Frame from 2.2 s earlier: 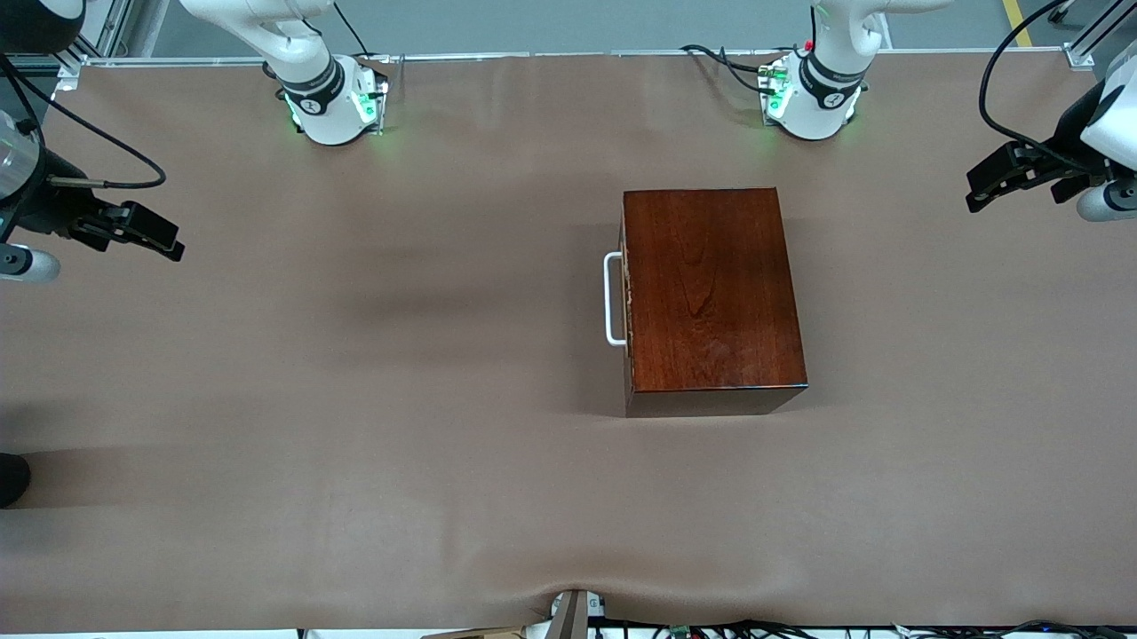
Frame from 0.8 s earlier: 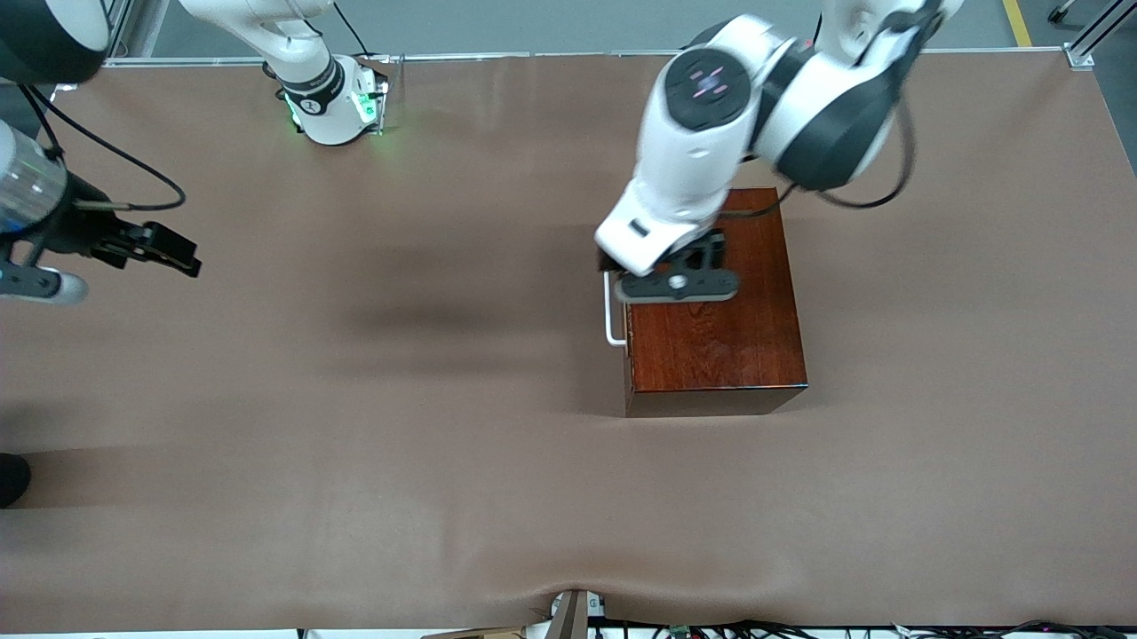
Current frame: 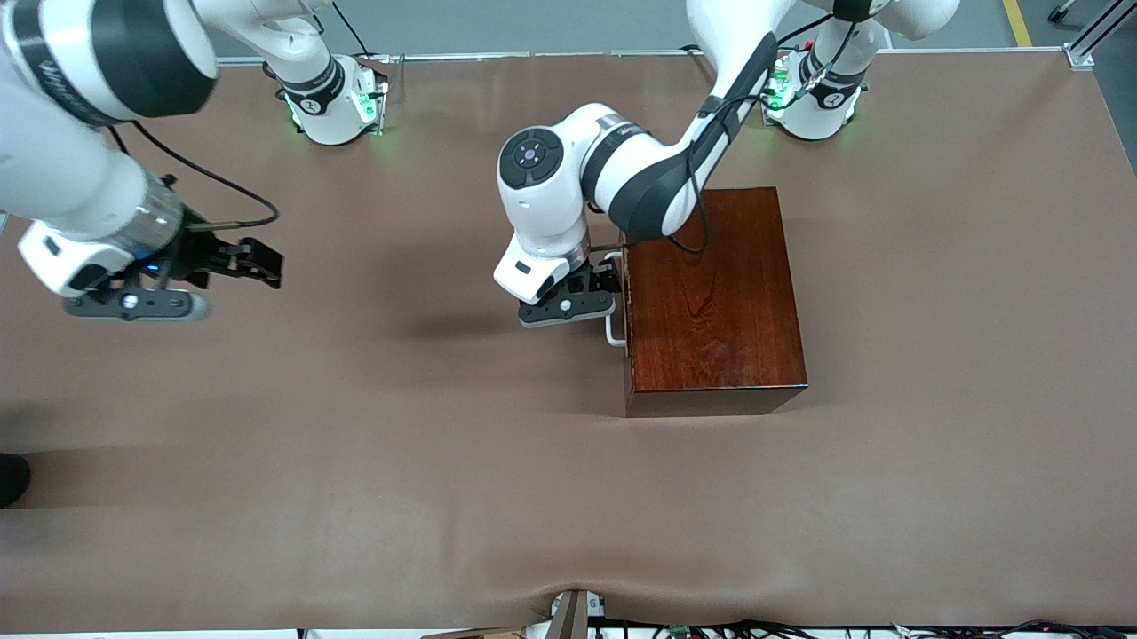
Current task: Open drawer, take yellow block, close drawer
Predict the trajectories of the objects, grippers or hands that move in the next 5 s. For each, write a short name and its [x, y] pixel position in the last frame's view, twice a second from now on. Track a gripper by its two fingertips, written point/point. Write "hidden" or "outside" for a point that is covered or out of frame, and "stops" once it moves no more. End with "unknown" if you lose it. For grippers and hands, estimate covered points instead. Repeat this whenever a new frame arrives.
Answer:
wooden drawer with white handle: [698, 300] [698, 300] [698, 300] [698, 300] [695, 300] [683, 300] [671, 300] [660, 300] [653, 300] [645, 300] [637, 300]
robot's left gripper: [546, 311]/[600, 302] [553, 313]/[603, 303] [566, 314]/[614, 303] [566, 315]/[614, 304] [561, 313]/[608, 303] [551, 312]/[599, 304] [538, 311]/[586, 304] [521, 310]/[570, 304] [514, 308]/[563, 302] [505, 309]/[554, 303] [489, 307]/[539, 302]
robot's right gripper: [207, 281]/[275, 281] [230, 283]/[297, 281] [240, 284]/[307, 280] [226, 289]/[293, 285] [225, 293]/[292, 288] [226, 302]/[293, 297] [220, 308]/[287, 304] [225, 311]/[289, 307] [264, 310]/[323, 300] [297, 332]/[353, 304] [319, 351]/[369, 309]

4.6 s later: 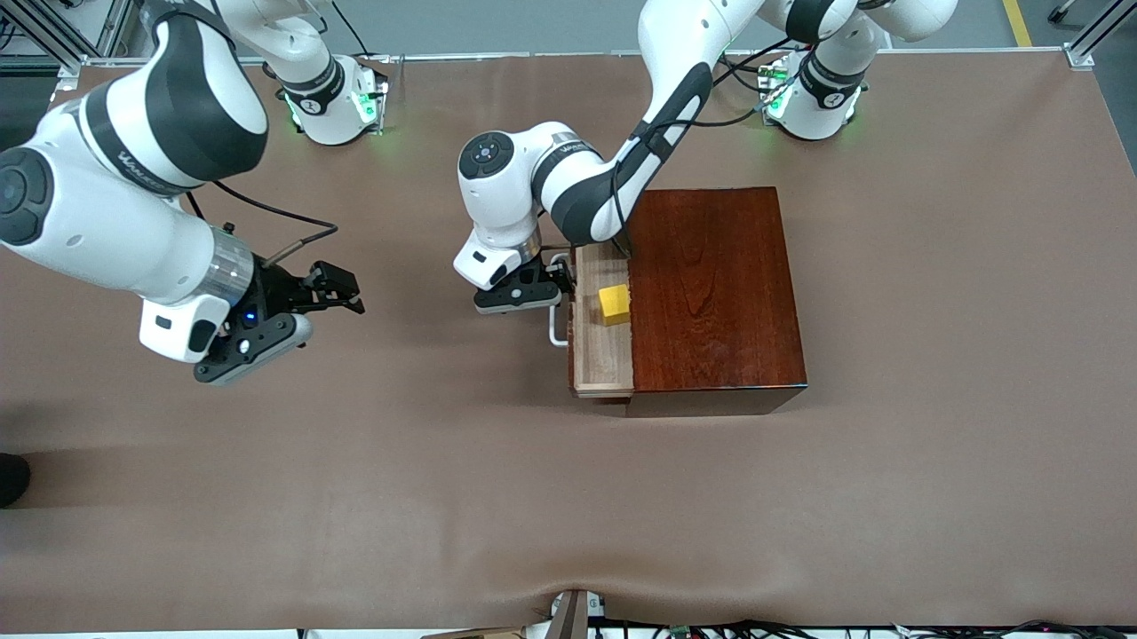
robot's left gripper: [503, 309]/[552, 303] [487, 307]/[538, 302] [488, 305]/[538, 299] [487, 286]/[540, 278] [587, 294]/[648, 271] [730, 325]/[795, 297] [876, 319]/[944, 293] [951, 313]/[1021, 290] [980, 289]/[1054, 268] [997, 276]/[1072, 255] [996, 265]/[1071, 249]
robot's right gripper: [306, 340]/[360, 308] [320, 353]/[370, 309] [334, 358]/[377, 307] [326, 369]/[368, 316] [360, 365]/[395, 307] [500, 341]/[510, 280] [586, 322]/[579, 271] [586, 328]/[588, 278] [601, 324]/[601, 276] [603, 315]/[602, 287] [605, 308]/[603, 279]

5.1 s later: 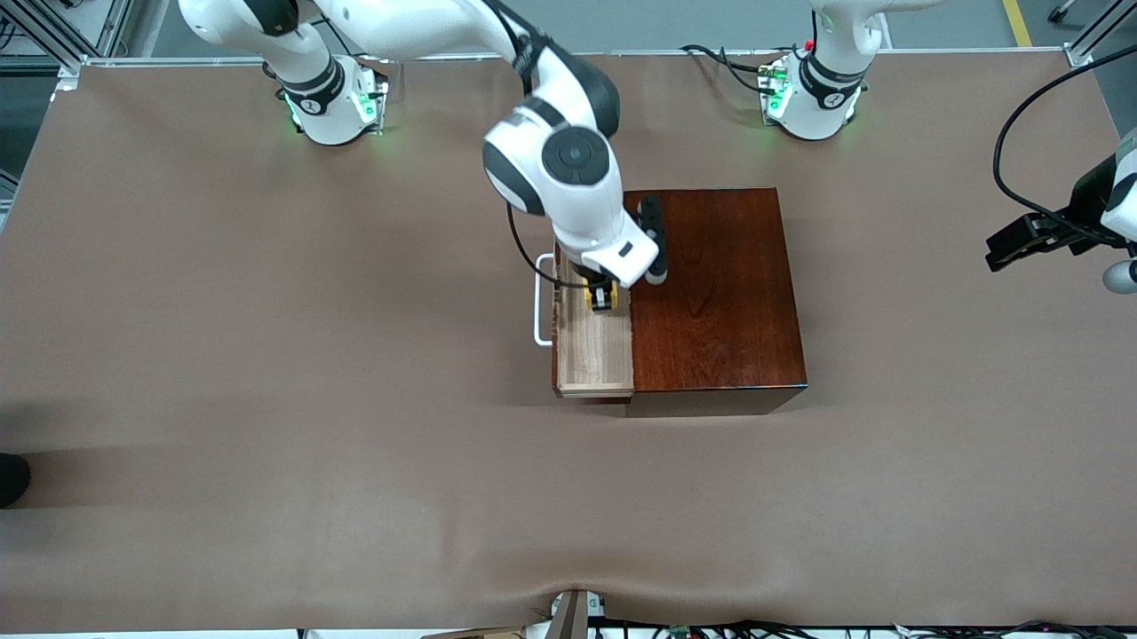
yellow block: [600, 296] [542, 293] [387, 369] [305, 389] [276, 397] [246, 404] stops
robot's left gripper: [995, 265]/[1070, 249] [983, 251]/[1059, 237] [964, 243]/[1036, 232] [933, 227]/[1008, 229] [945, 213]/[1022, 215] [958, 194]/[1036, 195] [956, 195]/[1033, 196] [957, 195]/[1034, 196] [961, 192]/[1038, 190] [967, 182]/[1046, 178] [971, 179]/[1050, 176]
robot's right gripper: [605, 304]/[602, 275] [535, 309]/[538, 276] [374, 384]/[390, 351] [287, 400]/[314, 376] [242, 396]/[275, 388] [226, 405]/[255, 408] [234, 404]/[262, 409] [220, 404]/[266, 412] [145, 357]/[201, 361] [95, 298]/[159, 299] [36, 210]/[108, 209]

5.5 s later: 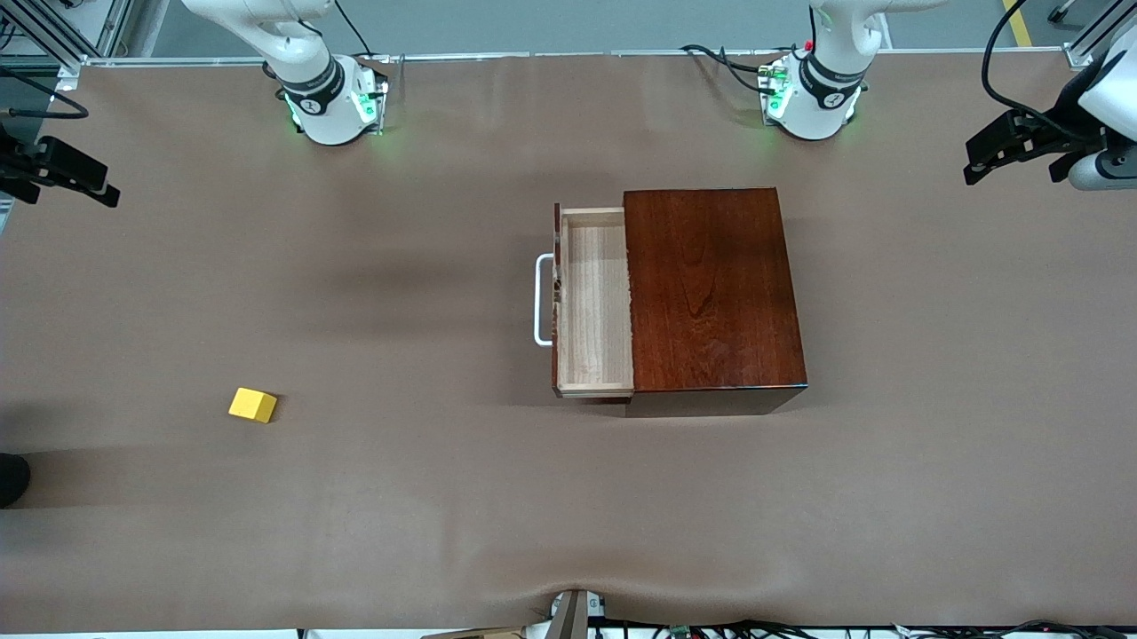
wooden drawer with white handle: [627, 300] [627, 300] [627, 300] [627, 300] [627, 300] [627, 300] [628, 300] [651, 300] [675, 300] [698, 300] [698, 300]
robot's left gripper: [970, 179]/[1049, 176] [902, 189]/[980, 191] [661, 218]/[728, 205] [518, 255]/[573, 234] [472, 289]/[516, 264] [482, 316]/[521, 287] [491, 321]/[528, 291] [511, 327]/[546, 294] [547, 333]/[578, 296] [567, 333]/[598, 294] [554, 324]/[585, 285]
robot's right gripper: [42, 197]/[116, 200] [32, 204]/[107, 208] [47, 211]/[120, 214] [52, 215]/[125, 218] [42, 221]/[115, 225] stops

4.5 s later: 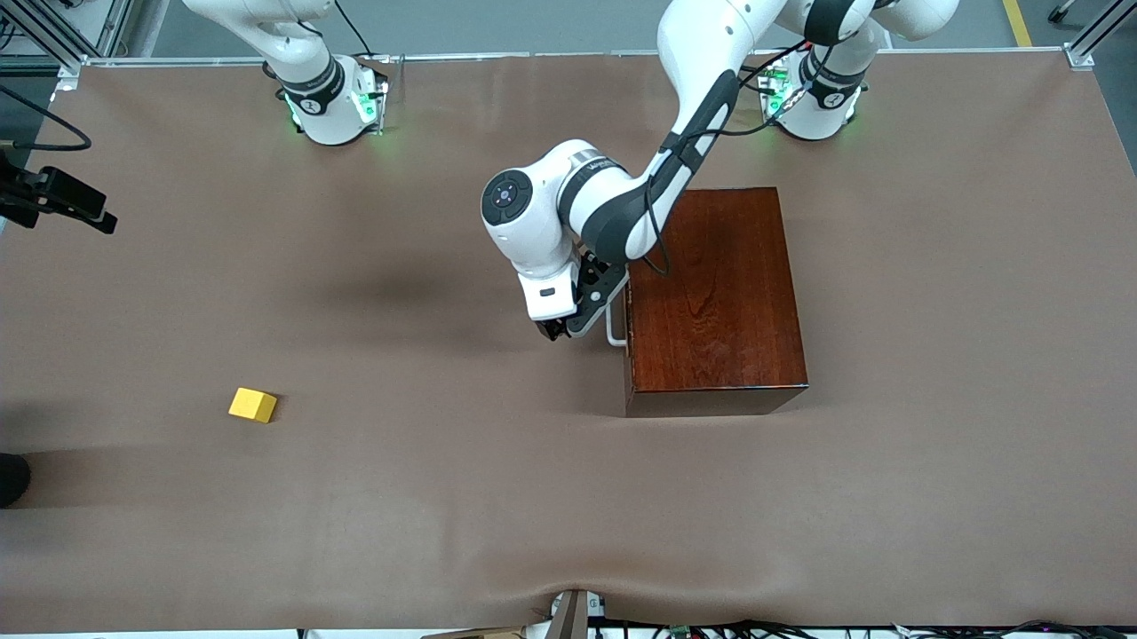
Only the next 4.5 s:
robot's left gripper: [567, 333]/[598, 294] [555, 324]/[586, 286] [597, 324]/[635, 277] [752, 336]/[799, 289] [871, 322]/[930, 284] [949, 284]/[1014, 255] [961, 228]/[1031, 214] [961, 207]/[1036, 200] [972, 199]/[1049, 191] [969, 199]/[1045, 191]

